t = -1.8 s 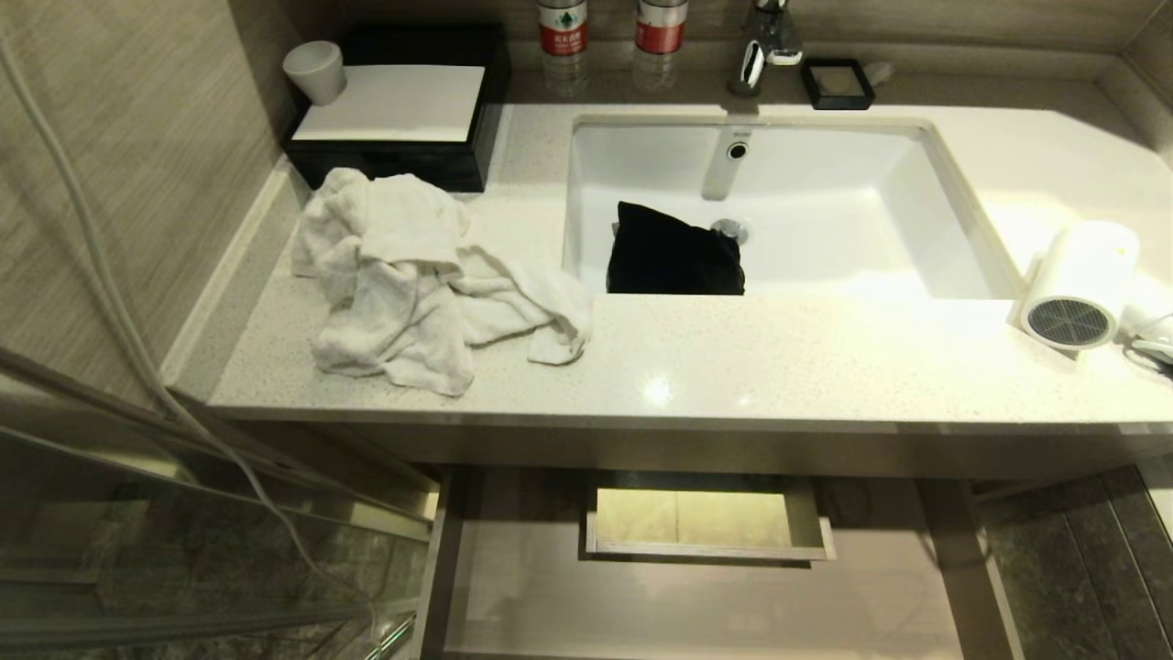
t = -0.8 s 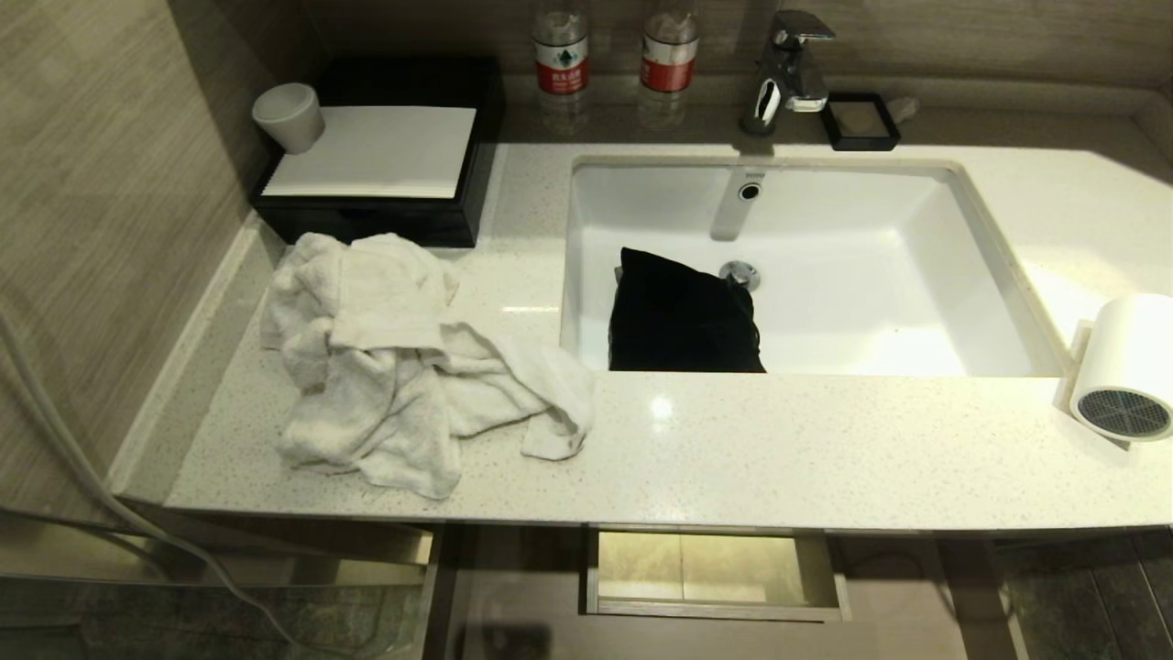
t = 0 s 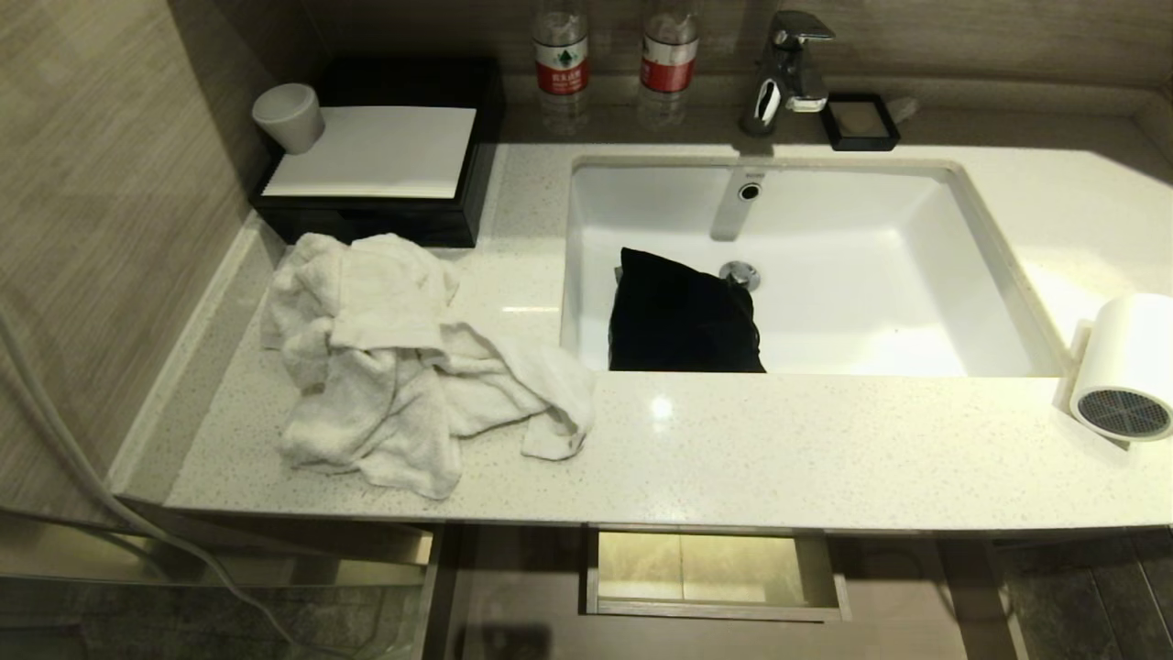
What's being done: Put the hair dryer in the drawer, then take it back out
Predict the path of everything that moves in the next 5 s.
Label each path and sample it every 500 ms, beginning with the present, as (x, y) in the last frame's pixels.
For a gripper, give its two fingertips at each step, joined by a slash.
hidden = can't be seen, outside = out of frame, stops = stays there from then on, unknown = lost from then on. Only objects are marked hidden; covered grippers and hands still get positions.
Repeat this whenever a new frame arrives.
robot's right gripper: outside outside outside (1149, 342)/(1151, 341) (1138, 339)/outside (1158, 343)/outside outside outside outside outside outside

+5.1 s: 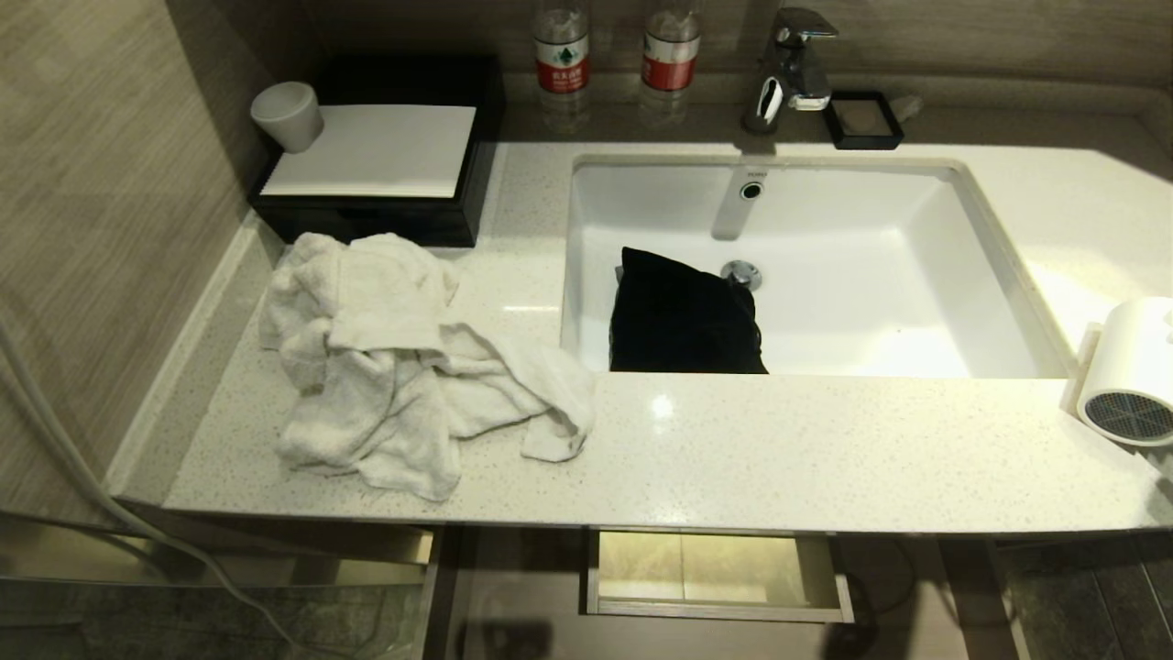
white hair dryer: (1149, 378) (1149, 378) (1146, 376) (1142, 371) (1142, 370) (1145, 366) (1149, 357) (1153, 348) (1157, 337) (1163, 319) (1167, 312)
robot's right gripper: outside outside (1160, 410)/outside (1151, 409)/(1165, 343) (1151, 411)/(1161, 340) (1151, 407)/(1158, 349) (1150, 393)/(1154, 365) (1160, 381)/(1167, 358) (1171, 374)/outside outside outside

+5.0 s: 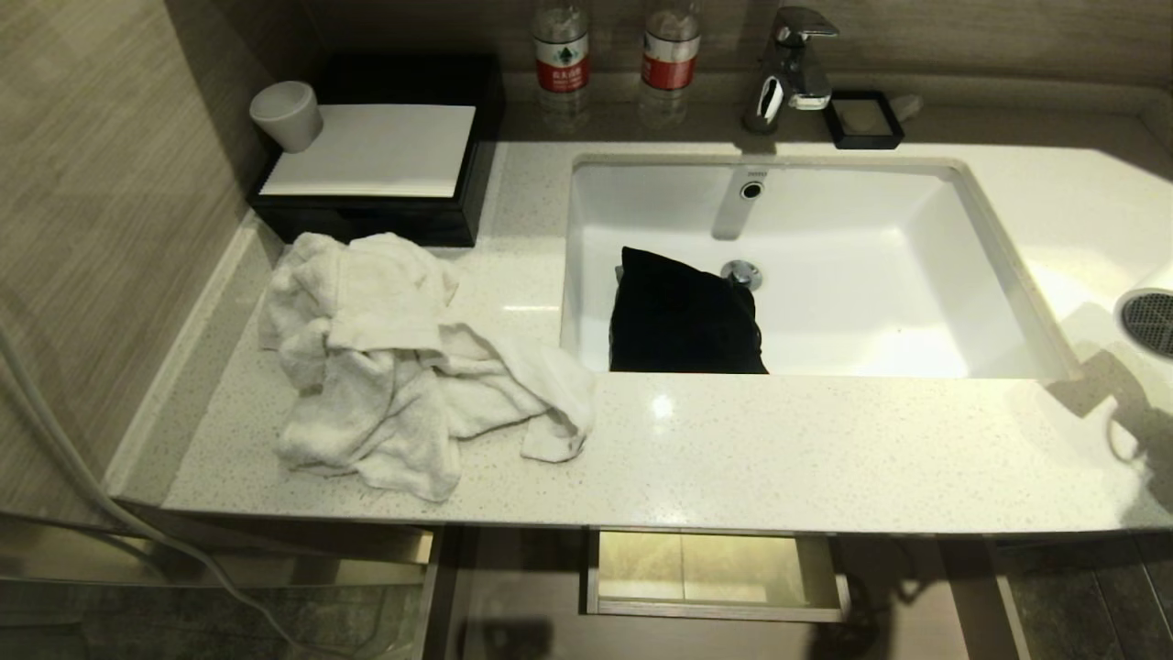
white hair dryer: (1167, 312) (1168, 315) (1169, 319) (1169, 324) (1166, 351) (1166, 363) (1166, 387) (1166, 414) (1164, 444) stops
wooden drawer: (718, 618) (717, 609) (716, 600) (715, 590) (710, 553) (707, 509) (701, 467) (698, 440) (700, 434) (706, 429) (713, 420)

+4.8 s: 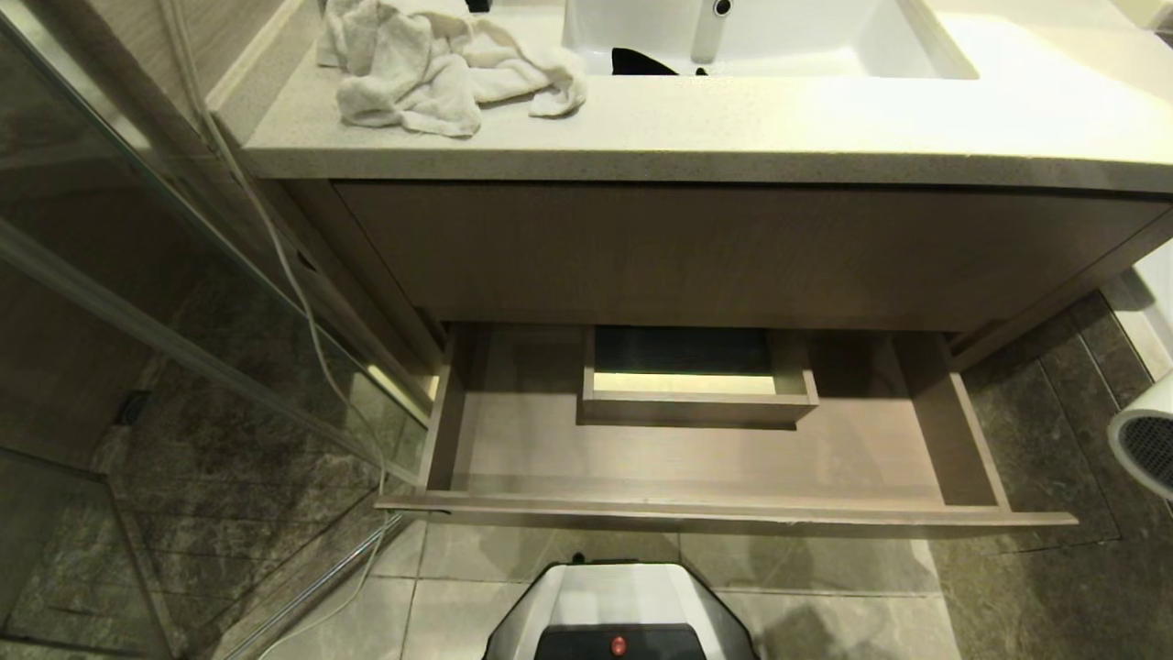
white hair dryer: (1160, 442) (1157, 436) (1152, 426) (1145, 408) (1119, 409) (1083, 411) (1047, 409) (1022, 407) (1000, 417) (983, 427) (946, 436)
wooden drawer: (709, 425) (718, 413) (730, 420) (736, 434) stops
robot's right gripper: outside outside outside (1152, 446)/(1162, 425) (1105, 432)/(1117, 422) (1047, 397)/(1065, 393) (1018, 400)/(1037, 398) (999, 397)/(1018, 398) (982, 403)/(1000, 404) (971, 413)/(988, 411) (955, 425)/(986, 421)

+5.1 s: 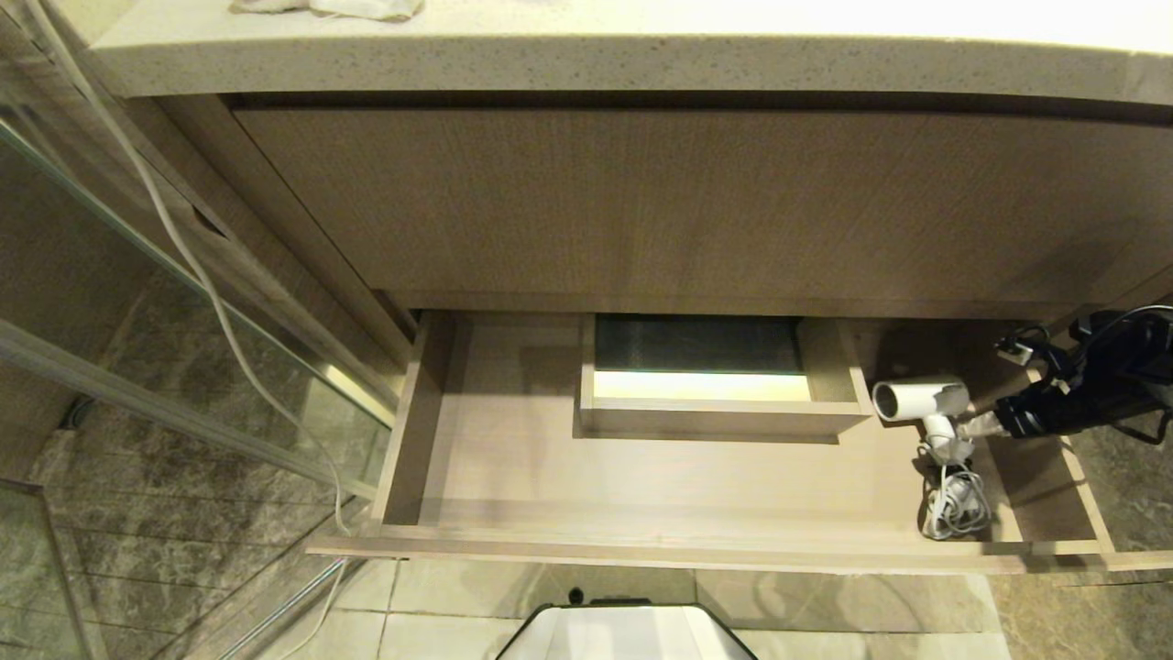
white hair dryer: (935, 438) (935, 438) (935, 438) (934, 437) (929, 422) (924, 409) hidden hidden hidden hidden hidden
wooden drawer: (739, 442) (739, 442) (739, 442) (738, 441) (736, 427) (733, 412) (728, 378) (725, 350) (724, 335) stops
robot's right gripper: (954, 427)/(989, 423) (976, 419)/(1019, 416) (1079, 499)/(1081, 499) (1124, 601)/(1126, 600) (1085, 597)/(1086, 596) (1058, 515)/(1060, 515) (1077, 400)/(1078, 400) (1111, 408)/(1113, 408) (1153, 415)/(1155, 414) outside outside

